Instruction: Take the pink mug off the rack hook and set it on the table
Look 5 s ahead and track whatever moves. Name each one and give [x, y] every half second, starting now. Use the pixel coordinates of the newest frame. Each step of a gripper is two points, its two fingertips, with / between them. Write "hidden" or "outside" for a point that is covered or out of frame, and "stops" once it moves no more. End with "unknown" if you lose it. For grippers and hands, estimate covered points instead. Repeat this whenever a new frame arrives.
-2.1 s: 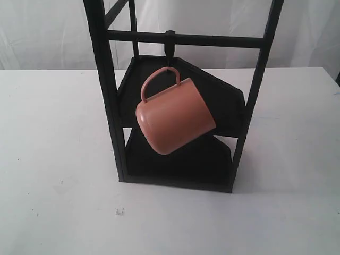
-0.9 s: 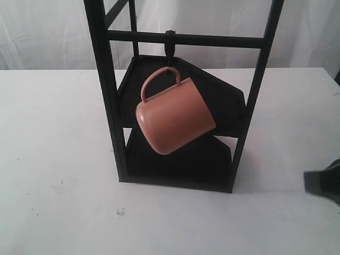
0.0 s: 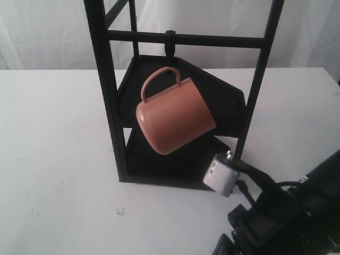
pink mug: [175, 114] [175, 114] [175, 114] [175, 114] [175, 114] [175, 114] [175, 114] [175, 114] [173, 114] [166, 115] [162, 115]
robot's right gripper: outside outside outside outside outside [231, 177]/[246, 137] [194, 164]/[225, 120] [204, 106]/[237, 78] [194, 121]/[217, 96] [185, 129]/[205, 107] [164, 141]/[181, 115]

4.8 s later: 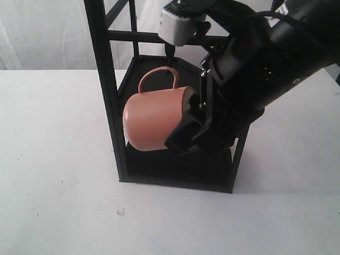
pink mug: [160, 116] [164, 113] [166, 107] [164, 107] [162, 97] [144, 96] [89, 155] [164, 198] [167, 217] [154, 208] [141, 199]
robot's right gripper: [170, 149]/[186, 122] [165, 141]/[182, 121] [159, 128]/[169, 118] [155, 123]/[158, 120] [151, 113]/[154, 110] [146, 104]/[149, 102] [77, 211]/[80, 202] [167, 232]/[169, 226] [169, 247]/[171, 242] [162, 240]/[164, 235] [148, 220]/[150, 215]

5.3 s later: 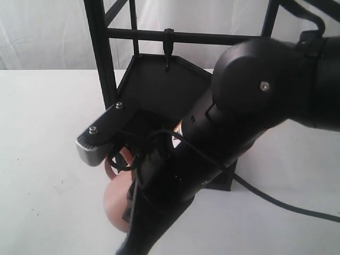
pink mug: [134, 194] [140, 198] [145, 202] [151, 206] [148, 203] [147, 200] [149, 203] stops
robot's right gripper: [130, 220]/[133, 215] [120, 229]/[124, 226] [142, 226]/[144, 222] [132, 227]/[135, 224] [125, 219]/[128, 216] [127, 220]/[130, 217] [131, 226]/[137, 221] [125, 232]/[142, 216] [118, 211]/[137, 194] [131, 204]/[149, 187] [182, 170]/[182, 170]

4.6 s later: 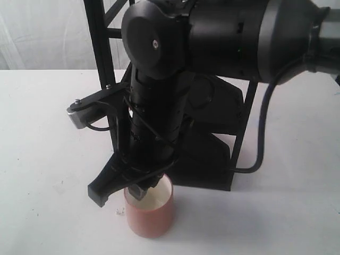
robot's right gripper: [133, 199]/[147, 186] [205, 161]/[205, 161] outside [322, 183]/[322, 183] outside outside outside outside outside stops

